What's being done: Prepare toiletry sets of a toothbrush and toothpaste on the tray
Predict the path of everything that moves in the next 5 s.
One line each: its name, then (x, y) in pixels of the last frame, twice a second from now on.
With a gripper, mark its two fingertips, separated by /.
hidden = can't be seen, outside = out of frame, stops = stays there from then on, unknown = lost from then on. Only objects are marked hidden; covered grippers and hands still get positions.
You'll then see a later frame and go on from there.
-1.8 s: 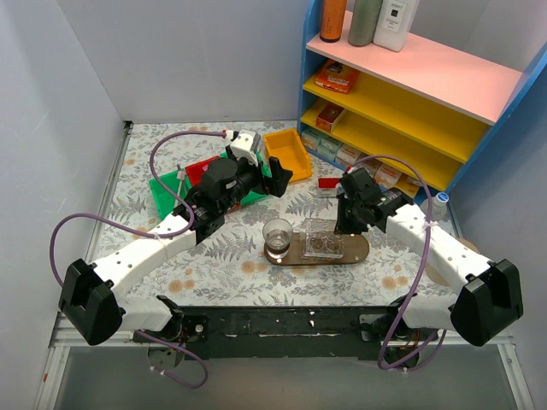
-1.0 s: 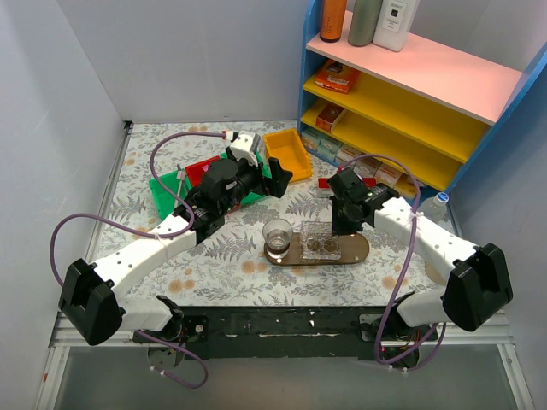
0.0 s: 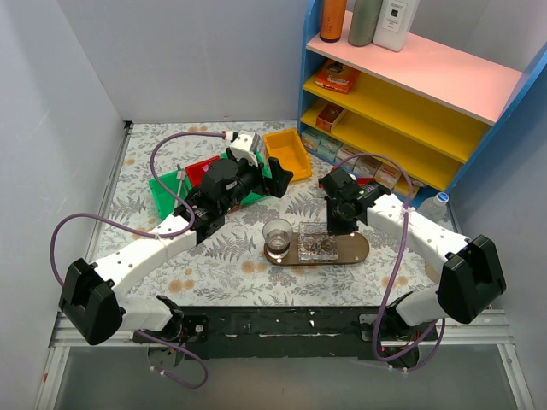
robot's left gripper: (264, 164)/(293, 172) (264, 164)/(293, 173) (264, 165)/(293, 173) (265, 165)/(293, 173) (265, 165)/(293, 173) (246, 158)/(275, 162) (225, 155)/(246, 150) (225, 146)/(239, 143) (227, 151)/(238, 149) (232, 155)/(241, 154) (235, 156)/(238, 155)
robot's right gripper: (331, 233)/(334, 233) (331, 233)/(334, 233) (327, 230)/(336, 230) (326, 229)/(342, 229) (330, 218)/(349, 218) (349, 195)/(367, 196) (367, 197)/(387, 197) (377, 206)/(397, 205) (378, 211)/(398, 210) (376, 215)/(395, 214) (375, 216)/(394, 215)

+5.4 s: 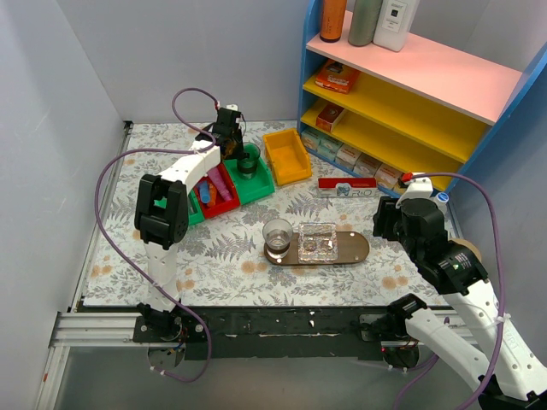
dark tinted glass cup: (248, 160) (247, 156) (250, 154) (256, 161) (270, 171) (279, 180) (283, 185) stops
robot's left gripper: (236, 154)/(238, 154) (235, 157)/(237, 157) (239, 140)/(241, 140) (245, 156)/(247, 156) (258, 163)/(260, 163) (272, 172)/(274, 172) stops
robot's right gripper: (375, 216)/(394, 215) (375, 215)/(395, 215) (372, 216)/(392, 216) (357, 205)/(374, 205) (322, 193)/(337, 192) (295, 181)/(310, 179) (289, 175)/(302, 173) (290, 173)/(302, 171) (292, 179)/(300, 178) (294, 179)/(294, 179) (292, 179)/(292, 179)

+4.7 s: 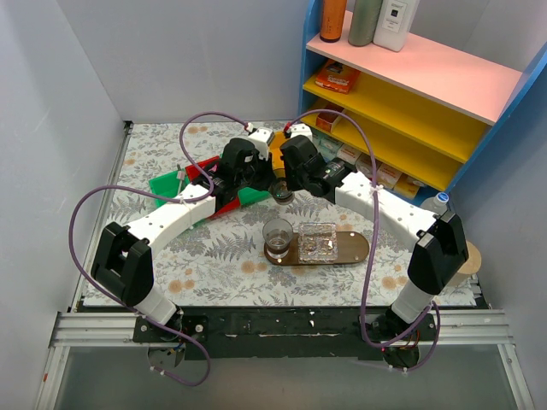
dark tinted glass cup: (281, 187) (282, 188) (297, 184) (328, 176) (356, 187) (355, 212) (356, 222) stops
robot's left gripper: (274, 177)/(276, 177) (266, 167)/(280, 170) (258, 160)/(286, 166) (255, 158)/(283, 162) (250, 157)/(277, 159) (249, 157)/(276, 159) (255, 159)/(282, 163) (310, 183)/(325, 196) (338, 207)/(352, 218) (348, 206)/(356, 211) (351, 211)/(355, 213)
robot's right gripper: (293, 179)/(293, 179) (293, 179)/(293, 179) (308, 177)/(308, 177) (340, 170)/(340, 170) (372, 180)/(372, 180) (367, 204)/(367, 204) (366, 213)/(366, 213) (366, 211)/(366, 211) (363, 210)/(363, 210) (363, 210)/(363, 210) (363, 211)/(367, 210)

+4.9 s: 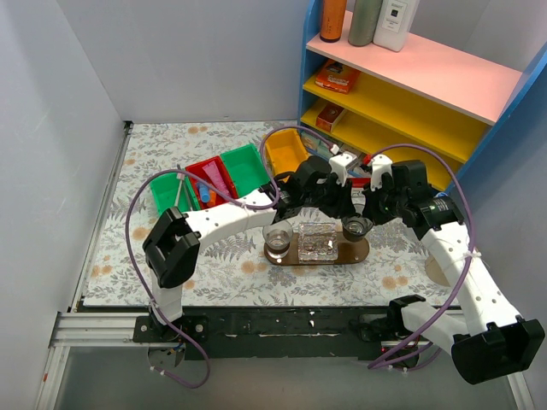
dark tinted glass cup: (356, 222) (356, 221) (356, 219) (356, 218) (355, 222) (354, 226) (352, 230) (352, 234) stops
robot's left gripper: (352, 210)/(355, 212) (347, 210)/(350, 211) (347, 202)/(350, 203) (348, 203)/(351, 204) (349, 206)/(355, 208) (332, 184)/(352, 194) (282, 163)/(305, 174) (286, 169)/(308, 183) (287, 171)/(308, 185) stops
robot's right gripper: (365, 212)/(365, 212) (366, 205)/(380, 202) (364, 205)/(376, 205) (364, 214)/(371, 214) (370, 215)/(370, 215) (365, 217)/(365, 217) (361, 223)/(361, 223) (363, 225)/(363, 225) (360, 230)/(360, 230) (359, 231)/(359, 231) (356, 231)/(366, 227)

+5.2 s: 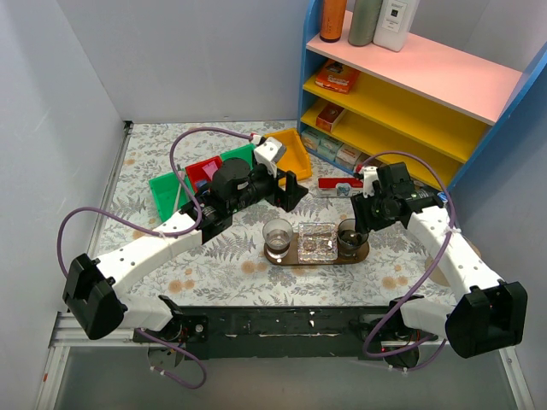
robot's left gripper: (287, 174)/(308, 189) (287, 174)/(308, 190) (287, 174)/(308, 190) (287, 175)/(308, 190) (287, 176)/(309, 191) (286, 175)/(309, 192) (273, 173)/(299, 187) (234, 161)/(261, 165) (200, 176)/(221, 171) (203, 182)/(218, 181) (198, 189)/(212, 190)
robot's right gripper: (356, 229)/(369, 224) (359, 234)/(373, 231) (362, 236)/(366, 236) (363, 234)/(364, 234) (362, 233)/(371, 232) (358, 229)/(376, 225) (360, 209)/(386, 204) (358, 192)/(389, 186) (358, 195)/(388, 189) stops

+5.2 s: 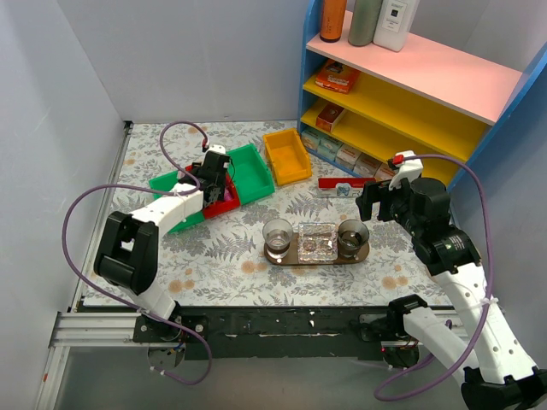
robot's left gripper: (197, 190)/(211, 191) (199, 191)/(212, 193) (199, 192)/(210, 193) (201, 192)/(209, 193) (202, 185)/(210, 186) (206, 192)/(214, 192) (207, 193)/(215, 194) (205, 195)/(216, 196) (205, 197)/(215, 198) (206, 199)/(214, 200) (199, 194)/(208, 195)

